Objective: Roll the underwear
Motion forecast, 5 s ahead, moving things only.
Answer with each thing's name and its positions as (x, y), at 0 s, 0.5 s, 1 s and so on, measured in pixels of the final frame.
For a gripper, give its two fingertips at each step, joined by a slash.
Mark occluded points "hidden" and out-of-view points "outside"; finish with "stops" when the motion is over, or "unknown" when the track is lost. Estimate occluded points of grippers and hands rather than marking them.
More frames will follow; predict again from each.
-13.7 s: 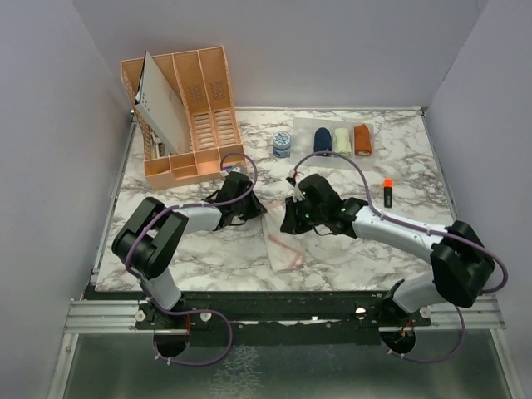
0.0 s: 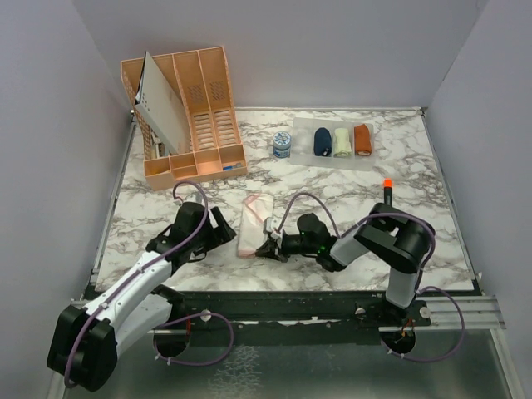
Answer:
robot's left gripper: (213, 242)/(234, 233) (224, 244)/(243, 236) (233, 247)/(249, 235) (246, 248)/(255, 239) (248, 246)/(249, 245) (247, 245)/(248, 245) (246, 246)/(247, 245) (246, 246)/(247, 246) (246, 246)/(247, 245) (246, 246)/(247, 245) (238, 246)/(251, 233)
robot's right gripper: (255, 253)/(255, 253) (260, 247)/(260, 247) (263, 242)/(263, 242) (264, 244)/(264, 244) (263, 249)/(265, 247) (268, 241)/(276, 227) (271, 221)/(286, 212) (262, 257)/(265, 230) (258, 260)/(255, 240) (256, 252)/(256, 247) (260, 256)/(260, 255)

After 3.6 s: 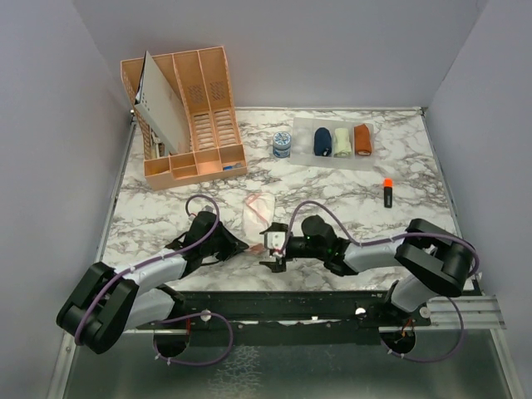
robot's left gripper: (246, 246)/(247, 246) (246, 246)/(247, 245) (246, 246)/(247, 245) (236, 245)/(251, 232) (238, 244)/(255, 237) (241, 246)/(254, 241) (252, 241)/(257, 238) (259, 238)/(259, 237) (254, 242)/(255, 242) (247, 252)/(248, 252) (245, 254)/(246, 253)
robot's right gripper: (259, 260)/(259, 234) (257, 259)/(255, 242) (257, 251)/(257, 249) (260, 255)/(260, 255) (265, 247)/(265, 247) (266, 243)/(266, 243) (266, 243)/(266, 243) (270, 240)/(276, 235) (275, 251)/(276, 234) (263, 271)/(258, 258) (259, 261)/(257, 254)

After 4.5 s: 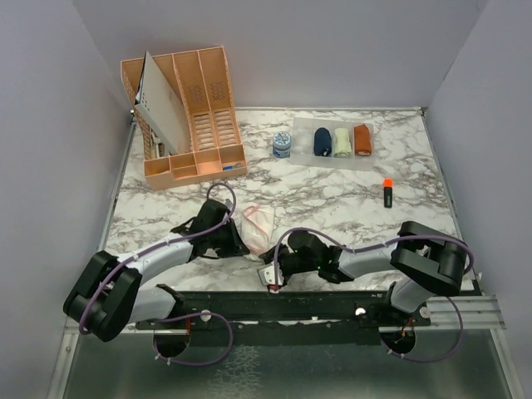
robot's left gripper: (247, 252)/(248, 252) (245, 254)/(246, 253) (234, 256)/(247, 251) (236, 254)/(247, 243) (242, 247)/(250, 238) (243, 251)/(251, 241) (253, 249)/(255, 247) (254, 248)/(256, 245) (249, 251)/(252, 249) (248, 252)/(250, 250) (246, 253)/(248, 251)
robot's right gripper: (263, 271)/(258, 257) (259, 261)/(257, 254) (258, 257)/(258, 255) (260, 258)/(260, 257) (262, 257)/(262, 256) (264, 256)/(264, 255) (264, 256)/(264, 255) (265, 265)/(268, 252) (262, 264)/(263, 247) (253, 270)/(252, 257) (254, 255)/(254, 254)

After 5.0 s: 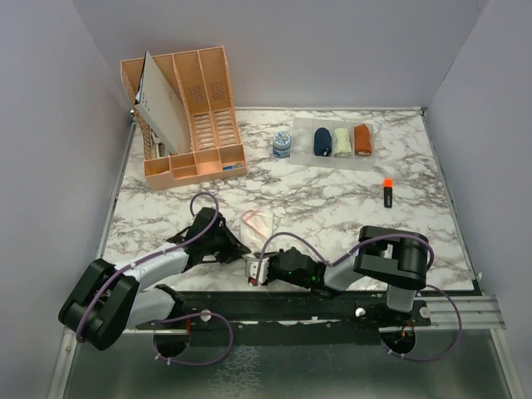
robot's left gripper: (246, 253)/(248, 251) (233, 256)/(242, 248) (226, 259)/(238, 248) (231, 258)/(243, 246) (234, 253)/(242, 241) (240, 247)/(242, 245) (240, 246)/(241, 244) (238, 246)/(240, 244) (240, 244)/(242, 242) (241, 244)/(243, 242) (227, 243)/(238, 232)
robot's right gripper: (254, 255)/(254, 254) (251, 256)/(252, 255) (249, 260)/(249, 259) (251, 250)/(251, 250) (250, 250)/(251, 250) (250, 250)/(251, 250) (257, 241)/(266, 235) (279, 220)/(295, 205) (254, 264)/(257, 242) (254, 251)/(255, 246) (248, 253)/(249, 252)

